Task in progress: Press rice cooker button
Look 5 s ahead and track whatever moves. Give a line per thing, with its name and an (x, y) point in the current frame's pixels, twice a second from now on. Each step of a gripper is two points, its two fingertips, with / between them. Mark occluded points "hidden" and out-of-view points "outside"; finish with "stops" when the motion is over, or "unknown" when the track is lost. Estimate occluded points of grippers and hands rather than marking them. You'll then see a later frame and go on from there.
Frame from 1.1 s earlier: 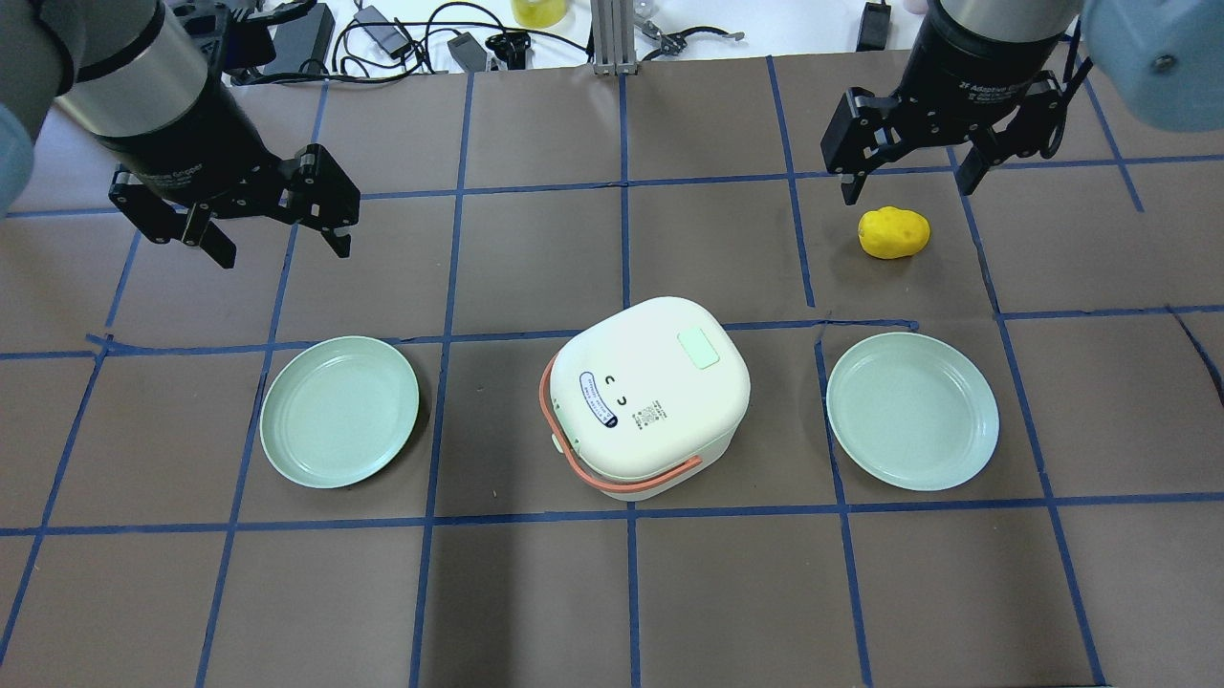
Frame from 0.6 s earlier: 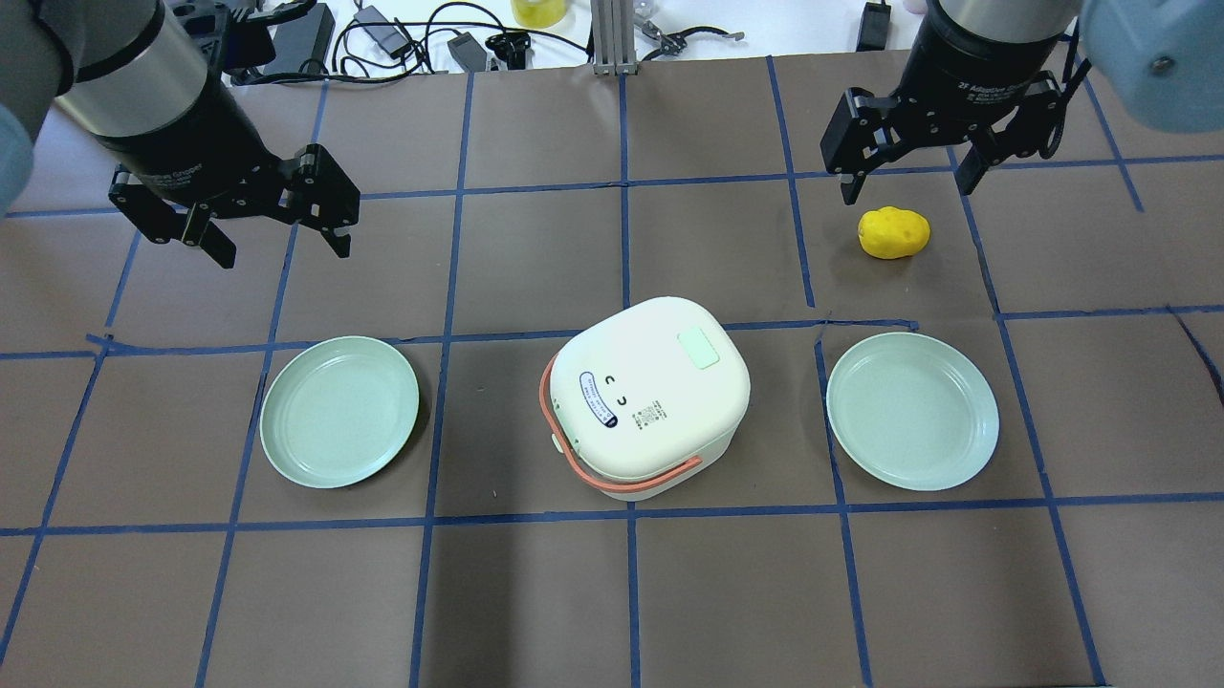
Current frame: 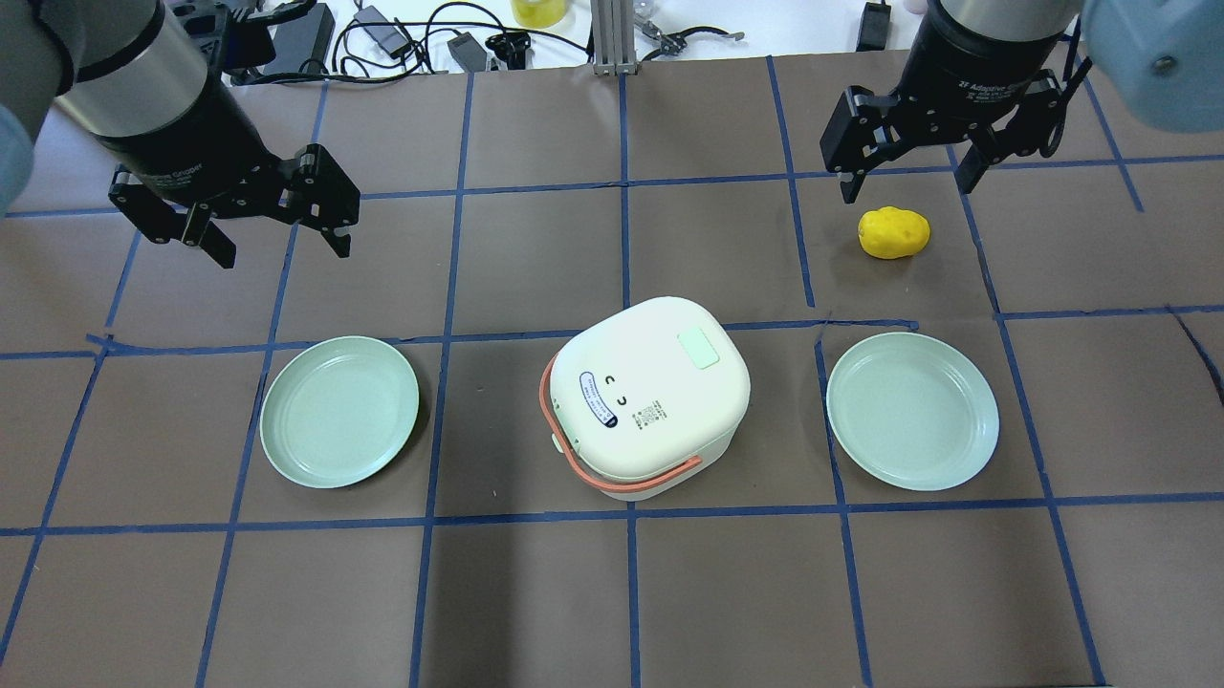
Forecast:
robot's right gripper: (852, 191)/(959, 183) (853, 191)/(960, 183) (853, 205)/(959, 196) (841, 220)/(939, 213) (850, 232)/(872, 231) (809, 254)/(818, 253) (771, 282)/(771, 282) (742, 301)/(743, 301) (724, 319)/(725, 319) (713, 331)/(714, 331) (710, 341)/(711, 341)

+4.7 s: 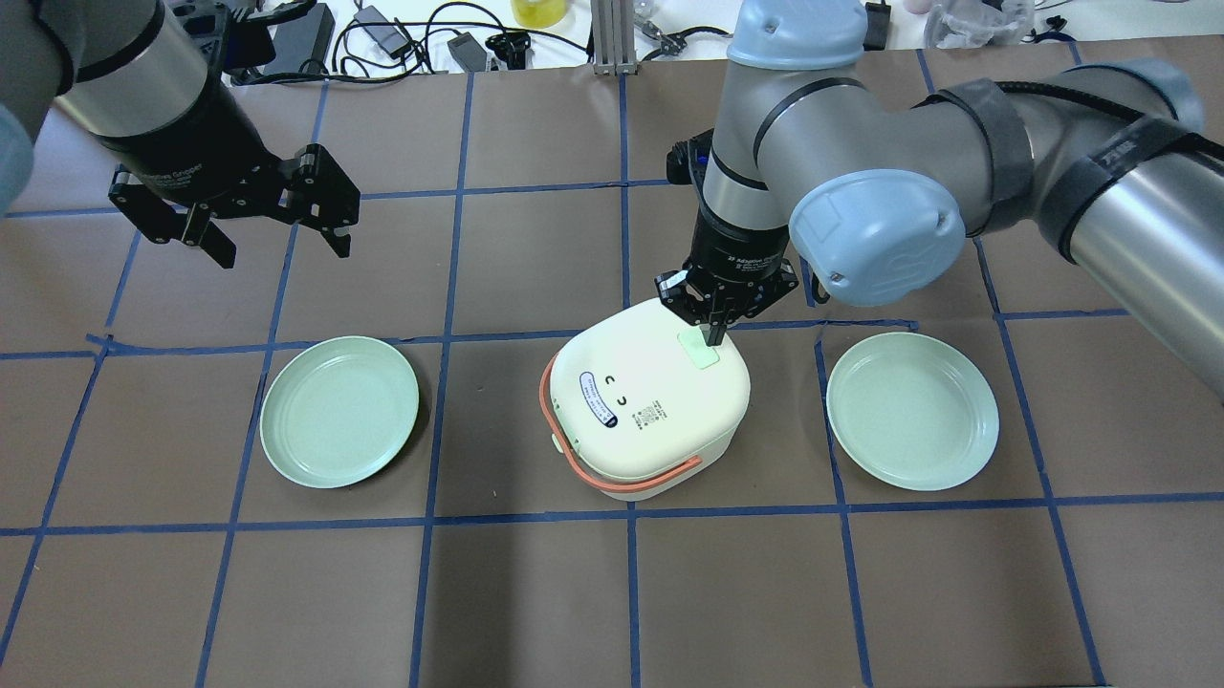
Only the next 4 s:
white rice cooker lid: (650, 388) (650, 388) (651, 387) (652, 386) (650, 378) (610, 376) (572, 378) stops
robot's right gripper: (713, 337)/(714, 337) (705, 343)/(705, 343) (704, 352)/(705, 352) (704, 351)/(704, 351) (689, 294)/(699, 295) (660, 227)/(748, 239) (717, 192)/(819, 199) (791, 172)/(892, 175) (818, 186)/(921, 186)

